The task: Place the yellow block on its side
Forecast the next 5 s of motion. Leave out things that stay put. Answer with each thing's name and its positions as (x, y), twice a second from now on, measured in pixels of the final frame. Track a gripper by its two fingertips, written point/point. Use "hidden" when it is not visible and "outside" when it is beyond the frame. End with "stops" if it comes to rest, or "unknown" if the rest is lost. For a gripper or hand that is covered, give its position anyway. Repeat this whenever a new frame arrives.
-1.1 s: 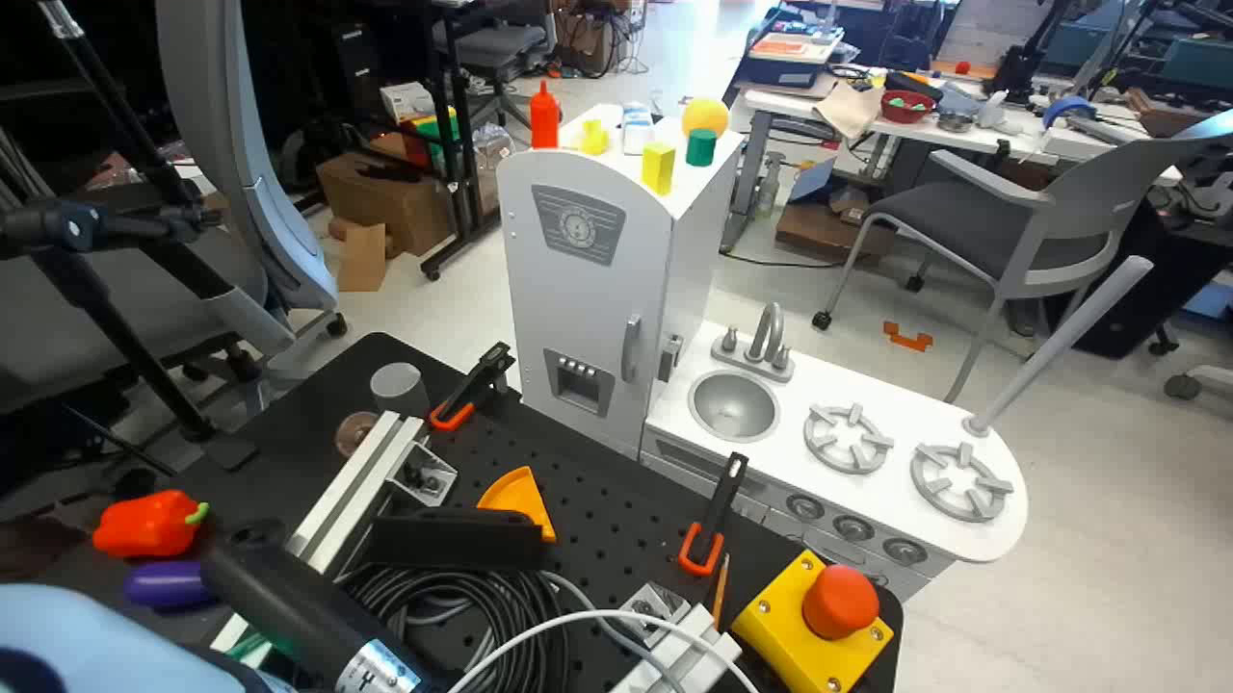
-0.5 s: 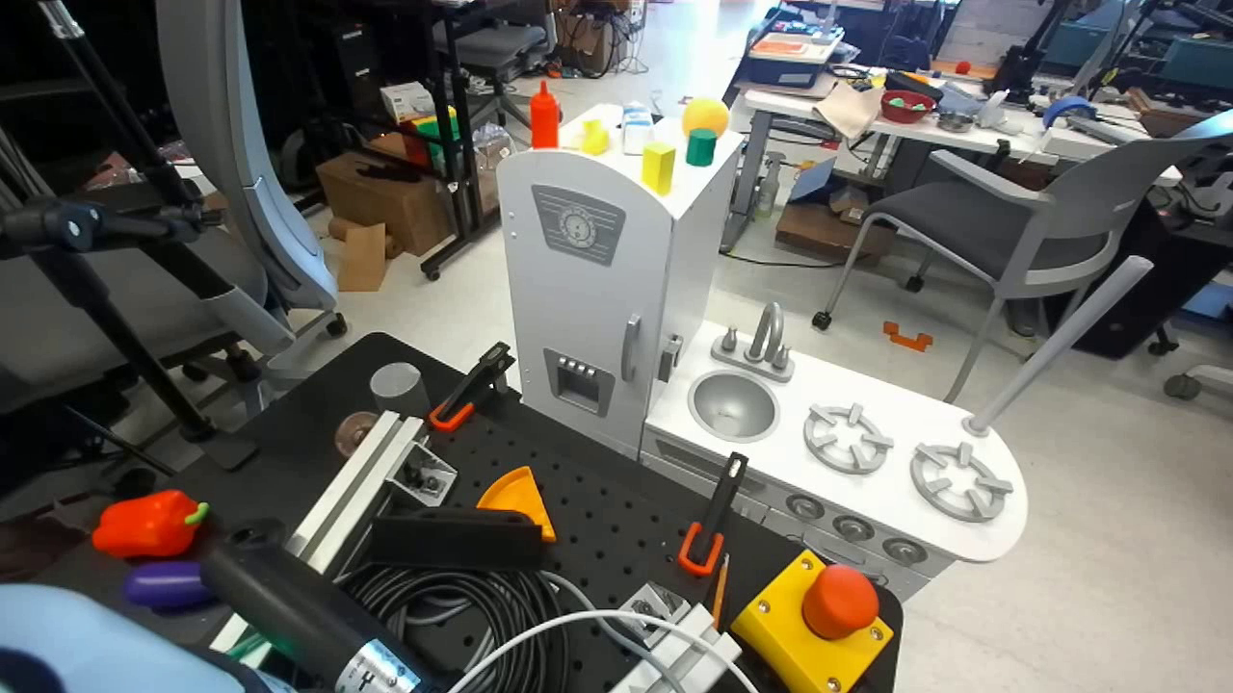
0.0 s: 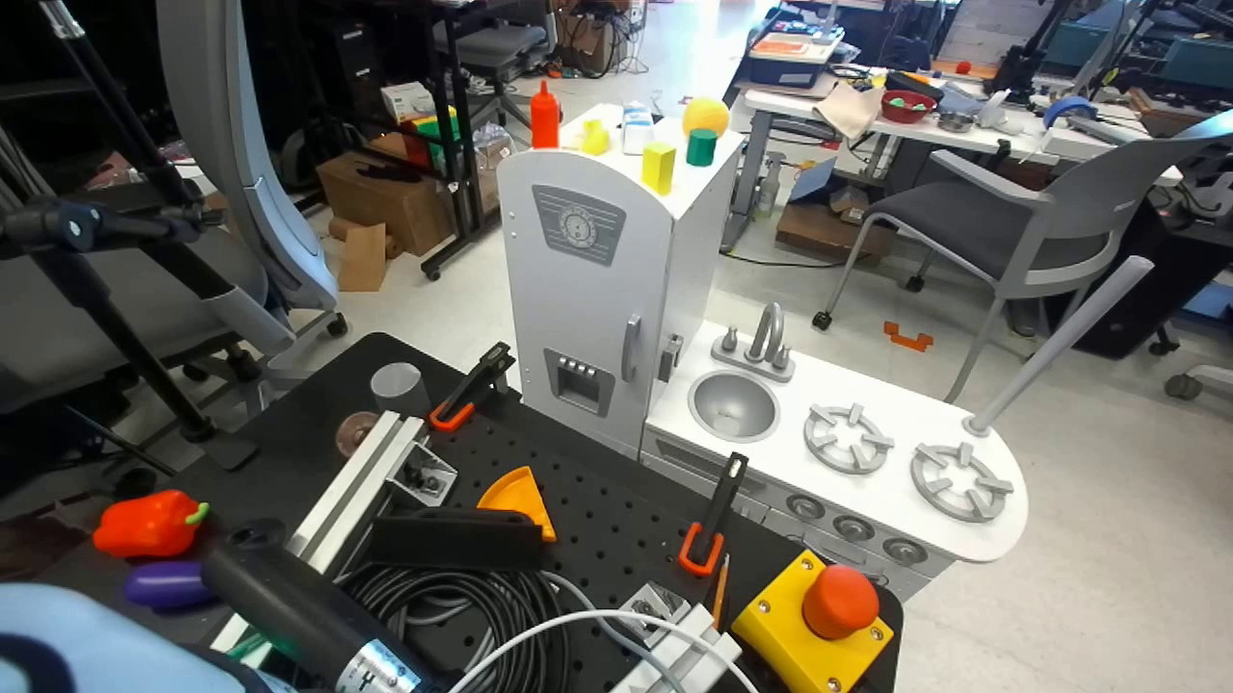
yellow rectangular block: (657, 167) (657, 167) (657, 167) (657, 167) (657, 167) (657, 167) (657, 167) (655, 167) (656, 162) (676, 145) (684, 137)
gripper: outside (897, 74)/(766, 40) (778, 146)/(683, 119) (740, 149)/(661, 125) (722, 149)/(655, 128) (697, 155)/(636, 135) (679, 157)/(621, 132) (675, 158)/(624, 135) (663, 162)/(642, 152) (691, 142)/(671, 131) (701, 141)/(685, 128)

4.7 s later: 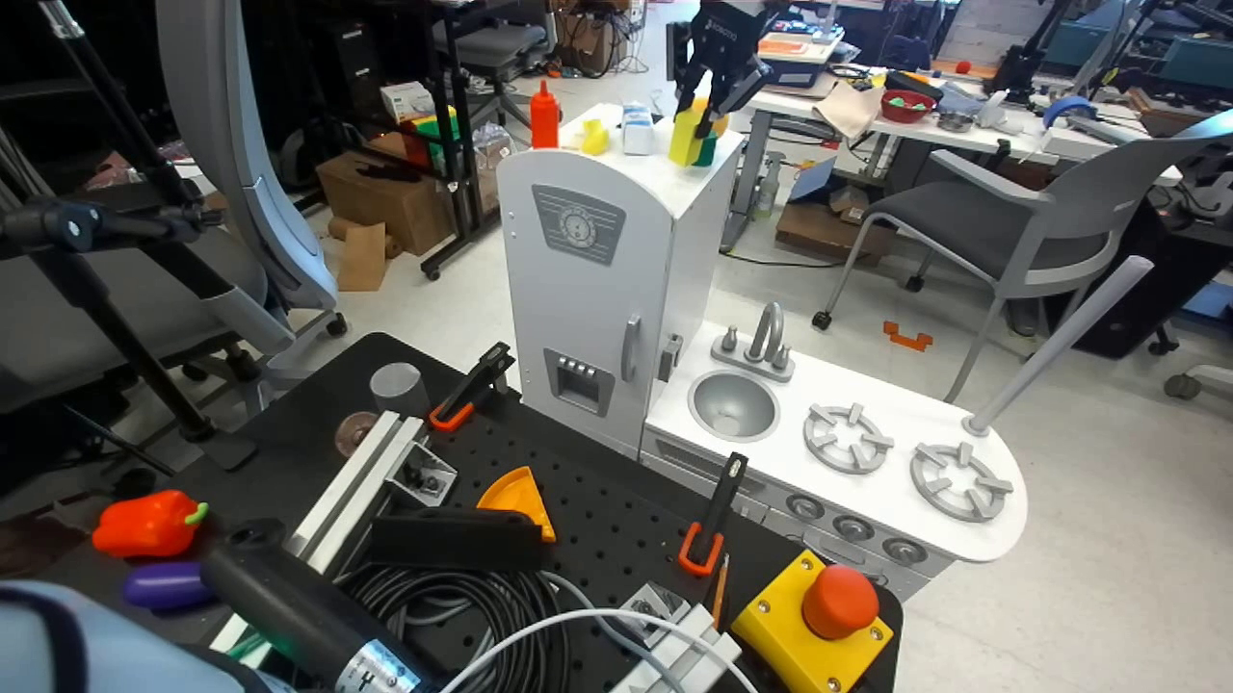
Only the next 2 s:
yellow rectangular block: (688, 137) (682, 137) (676, 140) (671, 155) (672, 169)
gripper: (700, 136)/(681, 125) (700, 145)/(683, 133) (686, 136)/(668, 125) (696, 190)/(655, 180) (718, 190)/(654, 186)

